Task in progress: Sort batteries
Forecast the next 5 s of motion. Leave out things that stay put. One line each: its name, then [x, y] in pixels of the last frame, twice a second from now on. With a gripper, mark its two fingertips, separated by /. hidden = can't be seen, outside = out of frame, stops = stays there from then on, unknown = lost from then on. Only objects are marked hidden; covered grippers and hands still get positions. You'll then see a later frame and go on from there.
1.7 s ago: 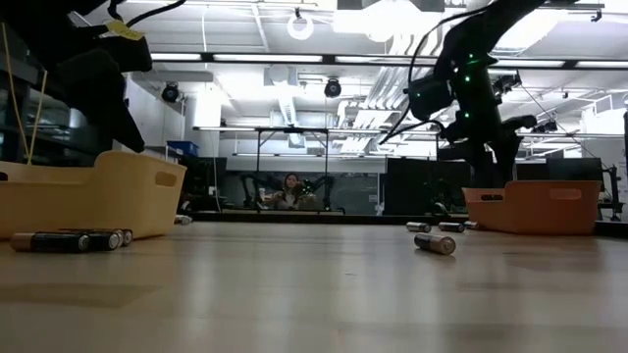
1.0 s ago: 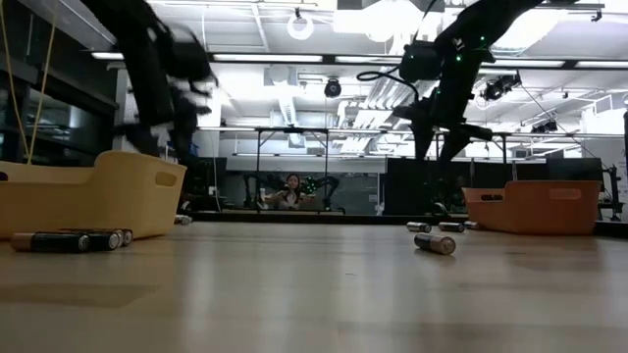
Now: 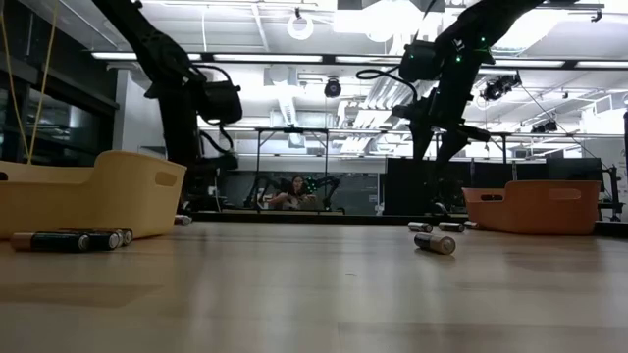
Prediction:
silver and black battery: [182, 220] [182, 220] [185, 217] [252, 180] [353, 151] [441, 147] [490, 162] hidden hidden hidden hidden
robot's left gripper: [183, 209]/[203, 207] [177, 220]/[197, 219] [175, 232]/[180, 232] [255, 189]/[258, 187] [364, 148]/[367, 146] [446, 150]/[449, 147] [495, 169]/[500, 162] [482, 134]/[489, 104] [327, 133]/[340, 128] [208, 184]/[220, 184] [176, 202]/[186, 206]
robot's right gripper: [415, 168]/[433, 172] [416, 168]/[434, 172] [415, 168]/[433, 172] [402, 158]/[418, 165] [383, 60]/[394, 76] [388, 37]/[397, 55] [387, 37]/[397, 55] [386, 34]/[395, 52] stops

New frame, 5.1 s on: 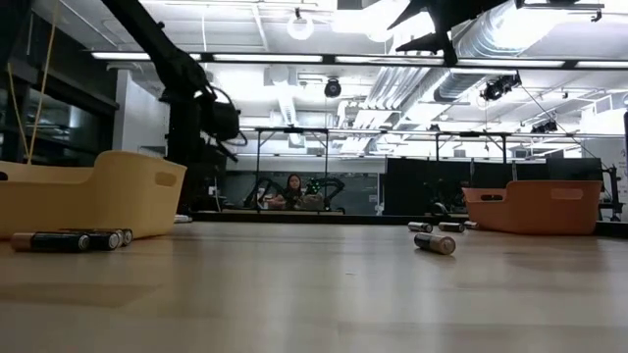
orange plastic basket: [533, 207] [533, 207] [533, 207] [533, 207] [533, 207] [534, 207] [535, 207] [535, 207] [535, 207] [511, 207] [488, 207]
silver battery: hidden [181, 220] [190, 210] [256, 191] [408, 158] [458, 194] [437, 230] [427, 235] stops
silver and black battery: [184, 219] [196, 219] [206, 219] [217, 219] [230, 219] [244, 220] [259, 220] [274, 221] [290, 222] [306, 222] [322, 223]
silver battery: [472, 226] [472, 226] [472, 226] [472, 226] [472, 226] [472, 226] [472, 226] [472, 226] [472, 226] [448, 226] [395, 225]
robot's left gripper: [175, 209]/[183, 213] [176, 221]/[184, 225] [174, 224]/[175, 224] [274, 197]/[275, 196] [448, 145]/[449, 142] [491, 135]/[503, 120] [429, 150]/[438, 125] [337, 133]/[340, 120] [269, 98]/[269, 98] [259, 90]/[259, 90] [261, 107]/[261, 107]
robot's right gripper: [385, 30]/[393, 49] [382, 28]/[391, 47] [383, 29]/[391, 48] [382, 26]/[391, 45] [383, 25]/[392, 44] [382, 13]/[389, 33] [379, 7]/[385, 28] [415, 94]/[423, 101] [498, 186]/[498, 185] [472, 212]/[472, 212] [445, 201]/[445, 201]

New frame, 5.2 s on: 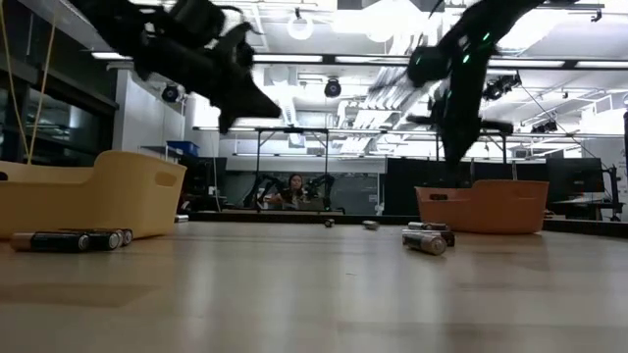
silver and black battery: [329, 223] [346, 223] [362, 224] [377, 224] [391, 224] [404, 224] hidden hidden hidden hidden hidden
silver battery: [180, 218] [180, 218] [180, 218] [180, 218] [180, 218] [180, 218] [180, 218] [180, 218] [180, 218] [181, 218] [253, 197]
silver battery: [371, 225] [313, 225] [259, 225] hidden hidden hidden hidden hidden hidden hidden hidden
robot's left gripper: [282, 116]/[282, 116] [410, 150]/[410, 143] [431, 219]/[433, 217] [429, 254]/[430, 255] [430, 155]/[433, 154] [421, 154]/[434, 148] [251, 174]/[260, 174] [183, 203]/[192, 205] [181, 211]/[191, 213] [178, 223]/[187, 225] [218, 216]/[220, 216]
robot's right gripper: [449, 170]/[449, 170] [435, 101]/[435, 101] [432, 101]/[432, 101] [432, 101]/[432, 101] [425, 96]/[425, 96] [412, 83]/[412, 83] [410, 81]/[410, 81] [405, 76]/[405, 76] stops

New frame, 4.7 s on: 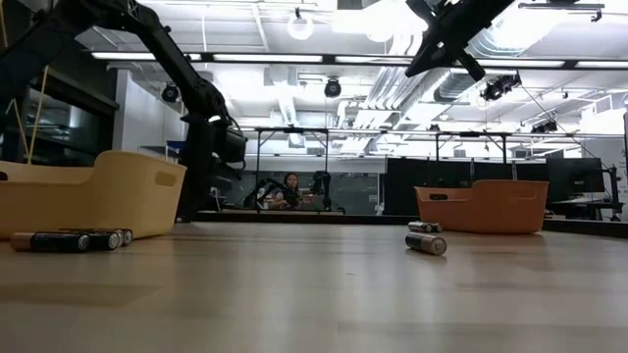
silver battery: [182, 218] [300, 184] [419, 150] hidden hidden hidden hidden hidden hidden hidden hidden
robot's left gripper: [179, 224]/[181, 225] [279, 195]/[281, 194] [422, 150]/[424, 147] [467, 157]/[478, 145] [388, 131]/[397, 114] [278, 94]/[281, 77] [63, 72]/outside outside outside [184, 43]/[182, 38] [341, 104]/[342, 103]
robot's right gripper: [405, 76]/[405, 76] [401, 71]/[401, 71] [383, 27]/[383, 27] [380, 13]/[380, 14] [380, 13]/[380, 13] [371, 1]/[371, 2] [363, 32]/[365, 36] [370, 47]/[373, 53] [374, 54]/[376, 59] [382, 41]/[384, 47] [376, 8]/[378, 15]

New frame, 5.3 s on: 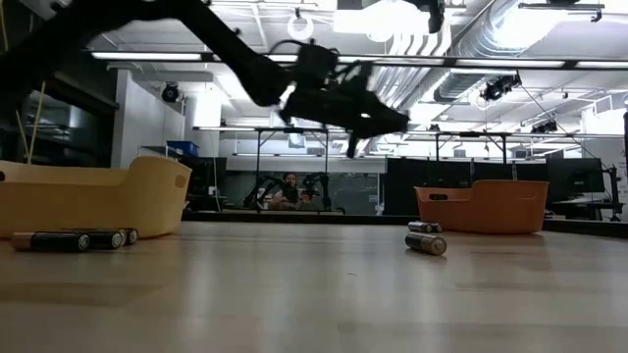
robot's left gripper: [410, 124]/[410, 122] [455, 141]/[465, 131] [374, 92]/[376, 70] outside outside outside [246, 19]/[247, 3] [228, 1]/outside outside outside outside
robot's right gripper: outside outside outside [406, 85]/[412, 99] [542, 174]/[543, 187] outside outside outside [347, 153]/[349, 155] [166, 130]/[168, 132] [129, 76]/[142, 101]

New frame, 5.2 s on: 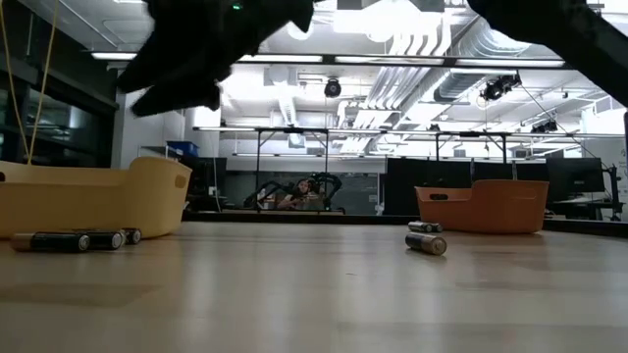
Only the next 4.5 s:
black battery: [420, 227] [420, 227] [420, 227] [420, 227] [420, 227] [420, 227] [420, 227] [420, 227] [412, 212] [399, 189]
black and copper battery: [50, 242] [50, 242] [50, 242] [67, 244] [120, 133] hidden hidden hidden hidden hidden
black and copper battery: [86, 240] [86, 240] [93, 239] [100, 238] stops
black battery: [107, 235] [107, 235] [109, 235] [117, 234] stops
robot's left gripper: outside outside outside outside outside outside outside [239, 14]/outside [257, 24]/[257, 7] [254, 23]/[255, 7]
robot's right gripper: [124, 90]/[136, 112] [27, 182]/[65, 191] [28, 236]/[68, 234] [76, 247]/[84, 247] [119, 123]/[125, 124] [131, 115]/[154, 128] [310, 125]/[319, 128] [404, 202]/[423, 202] [406, 227]/[419, 225] [400, 225]/[403, 224]

